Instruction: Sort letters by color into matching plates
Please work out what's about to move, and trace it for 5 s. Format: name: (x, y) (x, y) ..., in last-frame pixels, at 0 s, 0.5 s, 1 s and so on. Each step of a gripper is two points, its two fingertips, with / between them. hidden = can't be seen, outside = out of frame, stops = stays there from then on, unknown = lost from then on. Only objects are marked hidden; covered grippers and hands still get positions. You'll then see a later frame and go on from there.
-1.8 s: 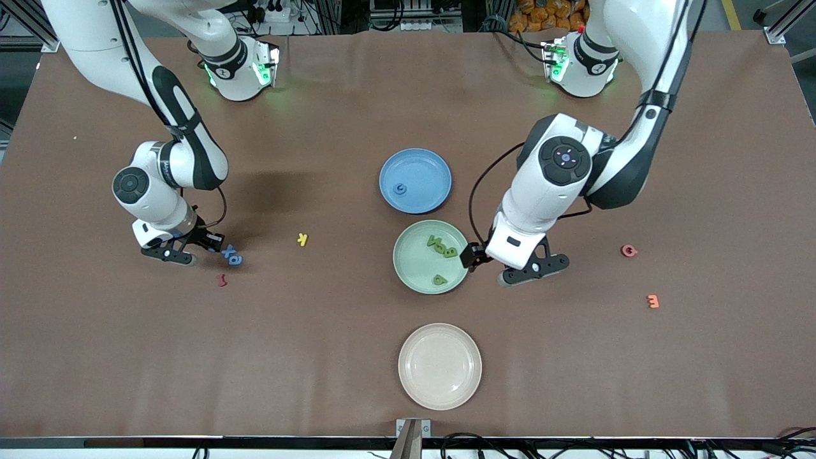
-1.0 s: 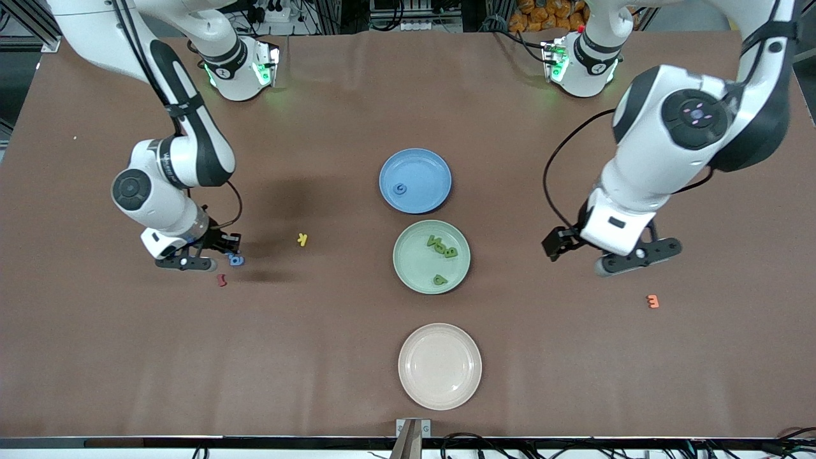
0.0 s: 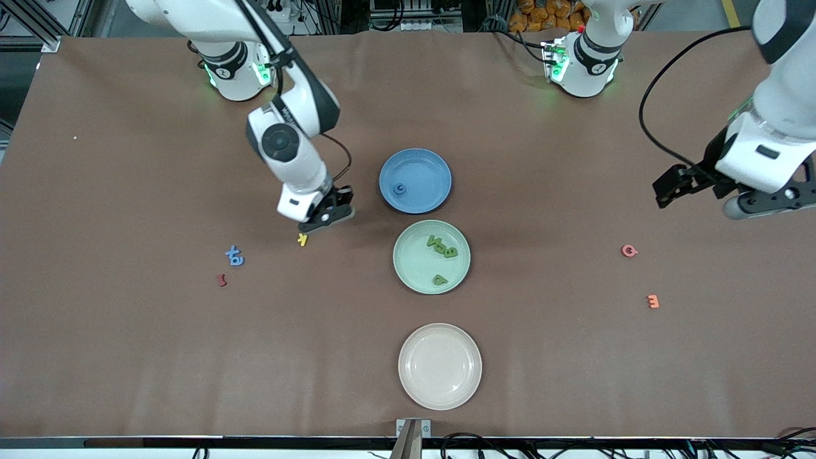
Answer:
robot's left gripper: (661, 204)/(713, 195) (689, 163)/(741, 154) (700, 156)/(751, 146) (690, 151)/(744, 145) (692, 151)/(748, 148) (691, 154)/(746, 150) (688, 164)/(741, 160) (693, 166)/(746, 161) (690, 172)/(743, 167) stops
robot's right gripper: (330, 217)/(340, 213) (380, 196)/(389, 191) (404, 188)/(414, 182) (384, 189)/(413, 175) (337, 216)/(370, 205) (285, 250)/(317, 234) (239, 274)/(270, 254) (214, 270)/(242, 249) (218, 265)/(245, 244) stops

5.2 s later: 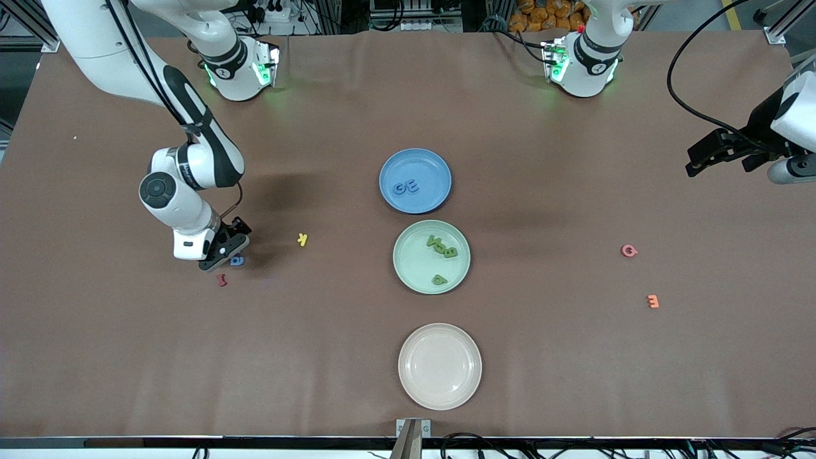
robot's right gripper: (221, 260)/(246, 242) (229, 256)/(239, 249) (229, 256)/(239, 248) (242, 244)/(253, 237) (284, 225)/(296, 221) (341, 198)/(353, 195) (389, 170)/(401, 168) (405, 166)/(419, 163) (389, 169)/(421, 164) (351, 191)/(385, 192) (300, 226)/(333, 235)

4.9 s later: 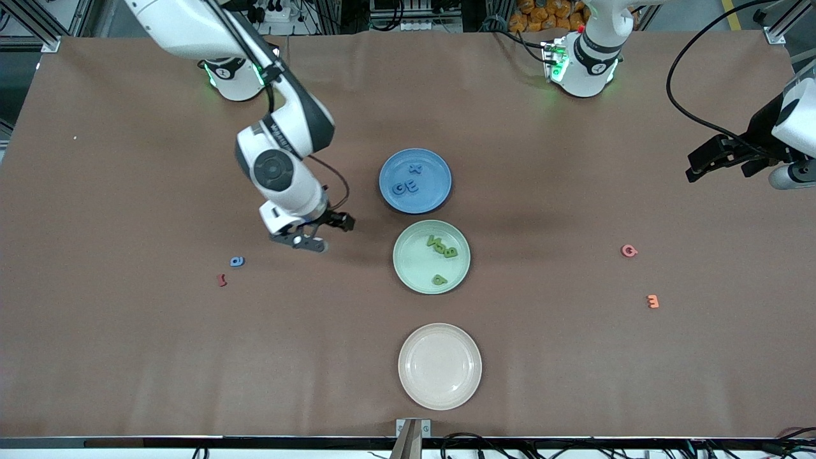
robot's right gripper: (312, 220)/(345, 227) (261, 245)/(290, 261) (232, 251)/(247, 281) (216, 256)/(222, 289) (222, 261)/(226, 292) (228, 253)/(231, 283) (231, 255)/(235, 277) (234, 263)/(236, 272) (235, 263)/(238, 270) (232, 261)/(241, 264) (258, 261)/(267, 261)

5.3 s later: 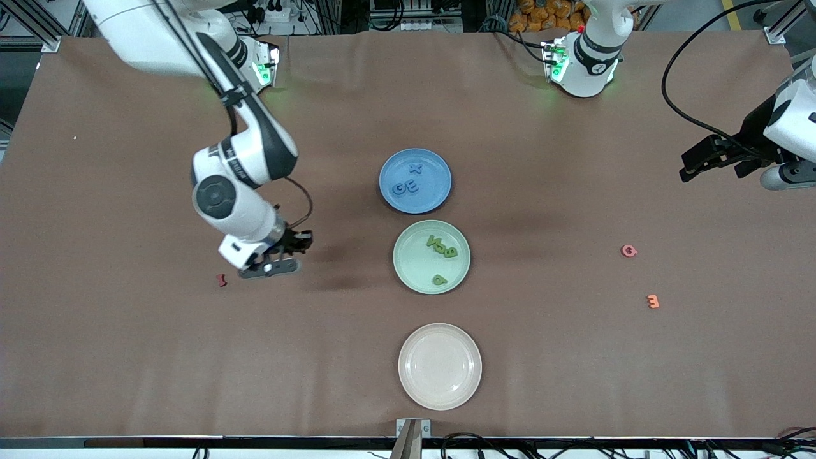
robot's right gripper: (292, 252)/(302, 250) (353, 219)/(362, 215) (384, 196)/(392, 191) (396, 191)/(411, 181) (380, 203)/(409, 186) (321, 239)/(355, 228) (236, 270)/(273, 265) (160, 282)/(200, 281) (91, 261)/(138, 263) (45, 202)/(100, 207) (6, 170)/(67, 177)

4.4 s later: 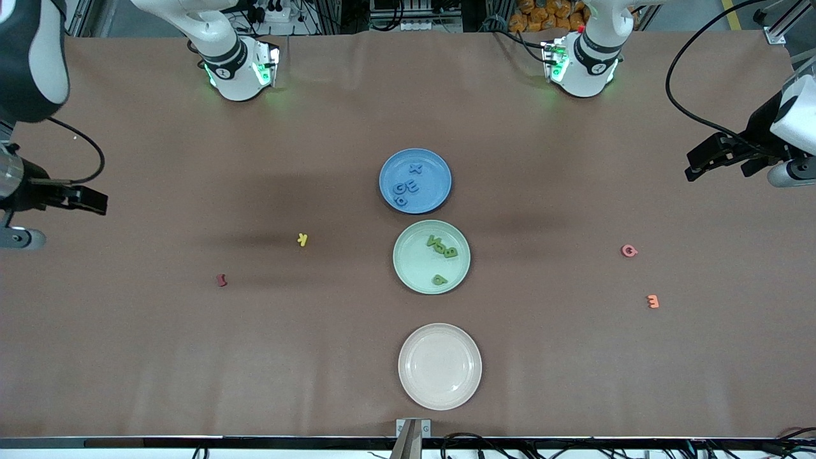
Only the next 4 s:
robot's right gripper: (50, 207)/(104, 211) (6, 170)/(67, 177) (23, 193)/(81, 199) (22, 192)/(80, 198) (21, 191)/(79, 197) (23, 191)/(80, 197) (23, 191)/(80, 197) (25, 192)/(82, 197) (40, 198)/(92, 202)

